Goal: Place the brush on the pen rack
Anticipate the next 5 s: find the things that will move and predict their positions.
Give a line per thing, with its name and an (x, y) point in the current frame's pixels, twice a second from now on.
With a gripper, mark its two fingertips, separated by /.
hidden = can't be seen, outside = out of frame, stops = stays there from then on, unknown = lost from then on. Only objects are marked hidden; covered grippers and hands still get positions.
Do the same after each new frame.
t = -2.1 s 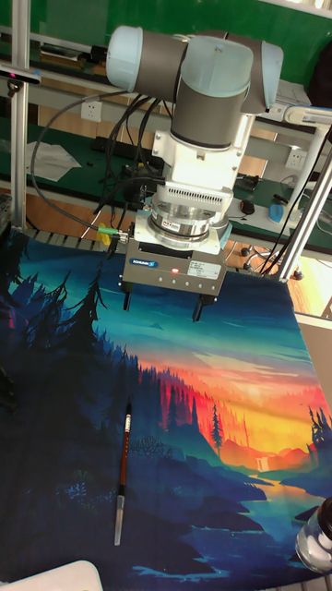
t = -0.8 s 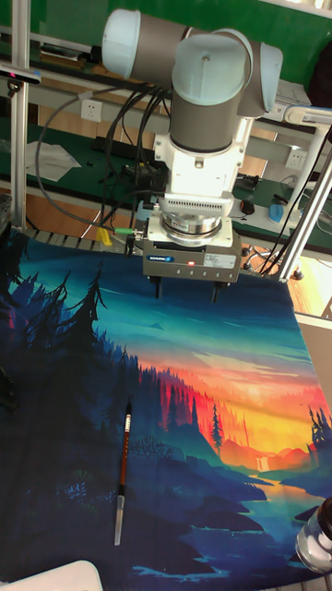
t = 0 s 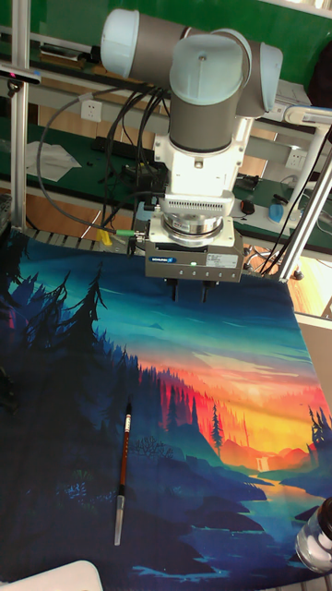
two-finger robot gripper: (175, 301)/(203, 302) (184, 301)/(198, 302) (187, 300)/(195, 301) (186, 297)/(194, 298) (184, 295)/(193, 296) (182, 294)/(191, 295) (179, 294)/(188, 295) (176, 294)/(185, 295) (173, 294)/(182, 295) (167, 305)/(176, 306) (155, 331)/(164, 333)

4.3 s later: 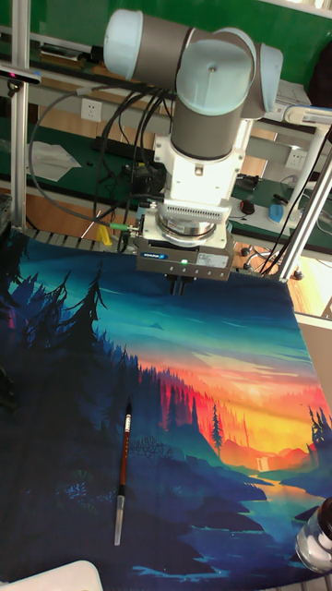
two-finger robot gripper: (172, 294)/(181, 295) (160, 321)/(168, 322) (148, 347)/(156, 349) (143, 350)/(152, 352) (143, 338)/(152, 340) (142, 333)/(151, 335) (140, 338)/(149, 340) (138, 344)/(147, 346) (136, 349)/(145, 351) (134, 355)/(143, 357) (131, 365)/(140, 367)

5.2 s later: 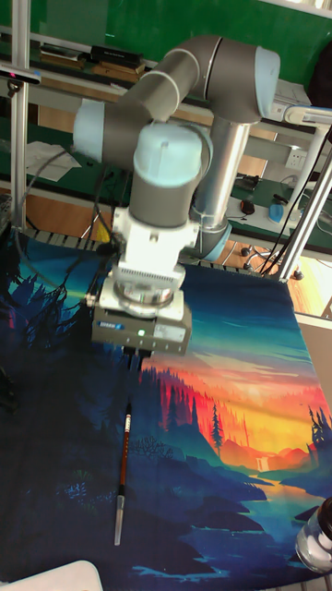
two-finger robot gripper: (129, 369)/(139, 371) (121, 400)/(131, 402) (114, 427)/(126, 429) (117, 435)/(128, 437) (119, 440)/(131, 442) (117, 442)/(132, 444) (116, 444)/(134, 446) (116, 449)/(135, 451) (116, 454)/(135, 456) (116, 458)/(135, 459) (115, 457)/(134, 458)

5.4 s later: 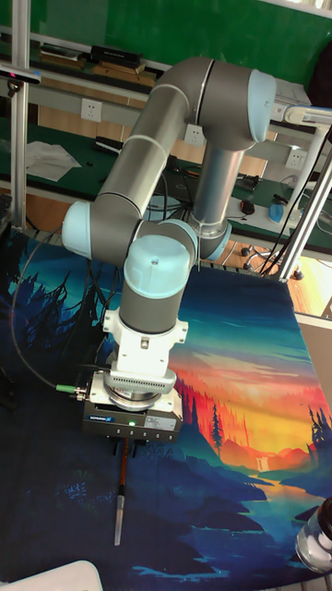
two-finger robot gripper: (115, 455)/(133, 458) (113, 457)/(132, 459) (112, 455)/(131, 457) (115, 441)/(133, 444) (118, 430)/(136, 433) (120, 428)/(138, 431) (122, 426)/(140, 429) (118, 435)/(137, 439) (114, 445)/(133, 449) (115, 447)/(132, 450) (116, 449)/(132, 452)

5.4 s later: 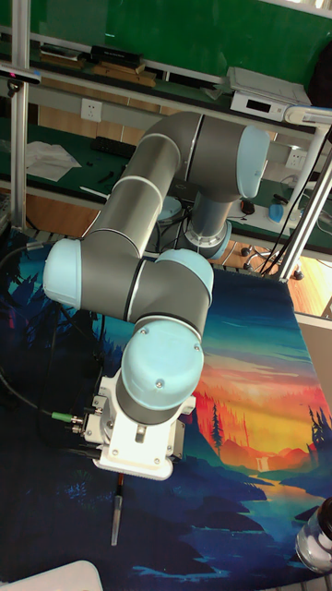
brown calligraphy brush with clear cap: (121, 472) (121, 472) (121, 472) (121, 473) (120, 473) (121, 464) (122, 453) (124, 439) (132, 411) (138, 395) (142, 396)
two-finger robot gripper: (116, 451)/(131, 453) (117, 453)/(130, 455) (118, 454)/(128, 456) (119, 456)/(126, 457) (119, 457)/(126, 458) (119, 448)/(126, 449) (120, 438)/(126, 438) (121, 424)/(128, 424) (126, 400)/(133, 399) (130, 386)/(136, 385) (132, 389)/(137, 386)

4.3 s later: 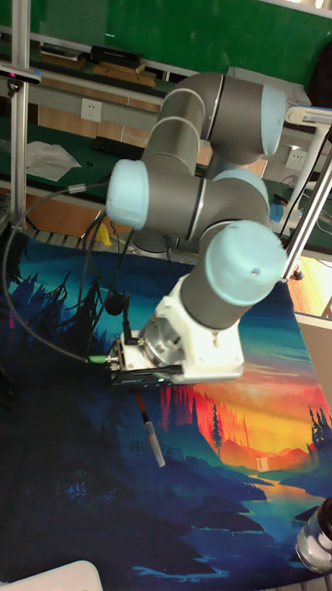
brown calligraphy brush with clear cap: (137, 394) (141, 395) (145, 397) (144, 397) (137, 396) (150, 400) (166, 405) (167, 405) (168, 405) (155, 394) (134, 376)
two-finger robot gripper: (129, 385)/(136, 384) (131, 388)/(137, 386) (134, 390)/(138, 387) (133, 393)/(136, 389) (129, 394)/(132, 391) (141, 398)/(144, 394) (156, 404)/(158, 399) (157, 404)/(159, 399) (158, 404)/(160, 399) (146, 392)/(148, 388) (125, 374)/(128, 370)

